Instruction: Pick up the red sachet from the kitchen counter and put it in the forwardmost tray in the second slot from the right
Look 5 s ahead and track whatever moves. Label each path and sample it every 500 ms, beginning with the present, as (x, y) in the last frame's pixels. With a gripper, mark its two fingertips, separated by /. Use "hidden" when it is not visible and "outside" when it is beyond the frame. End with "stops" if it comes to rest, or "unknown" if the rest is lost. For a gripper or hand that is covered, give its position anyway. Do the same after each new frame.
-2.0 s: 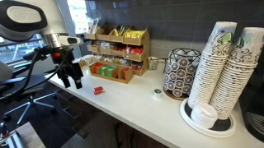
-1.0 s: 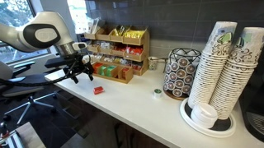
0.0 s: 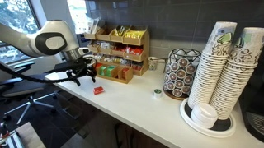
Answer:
red sachet: (98, 90) (98, 90) (98, 90) (98, 90) (98, 90) (98, 90) (100, 90) (102, 90) (104, 89) stops
gripper: (95, 82)/(80, 86) (96, 82)/(83, 85) (99, 84)/(85, 88) (101, 85)/(88, 89) (104, 87)/(92, 90) (104, 89)/(94, 92) (102, 91)/(98, 92) (102, 91)/(100, 91) (105, 88)/(101, 89) (111, 86)/(101, 89) (114, 87)/(102, 90)

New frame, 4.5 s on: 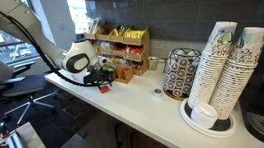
red sachet: (104, 89) (105, 89) (106, 89) (107, 89) (103, 88) (101, 88) (101, 88) (101, 88) (103, 87) (104, 86) (103, 83)
gripper: (111, 86)/(101, 89) (114, 87)/(102, 90) (113, 88)/(105, 90) (110, 88)/(109, 89) (104, 88)/(104, 88) (103, 85)/(98, 85) (107, 87)/(96, 86) (109, 89)/(98, 88) (110, 89)/(101, 88) (108, 88)/(105, 87) (105, 84)/(105, 84)

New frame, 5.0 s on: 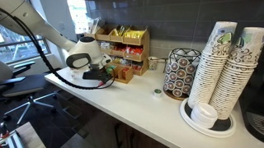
red sachet: (103, 83) (104, 78) (105, 77) (108, 76) (111, 75) (114, 74) (114, 73) (114, 72) (115, 72) (115, 72) (116, 74)
gripper: (105, 84)/(105, 84) (106, 79)/(106, 79) (107, 79)/(106, 79) (112, 75)/(112, 75) (117, 74)/(117, 74) (116, 72)/(116, 72) (120, 72)/(120, 72) (117, 70)/(117, 70) (119, 70)/(119, 70) (117, 70)/(116, 70) (119, 68)/(113, 69)

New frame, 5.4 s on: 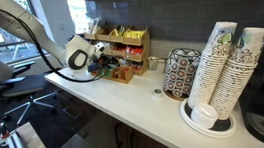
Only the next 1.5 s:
gripper: (119, 66)/(111, 68) (110, 65)/(100, 68) (107, 71)/(96, 73) (109, 71)/(97, 72)

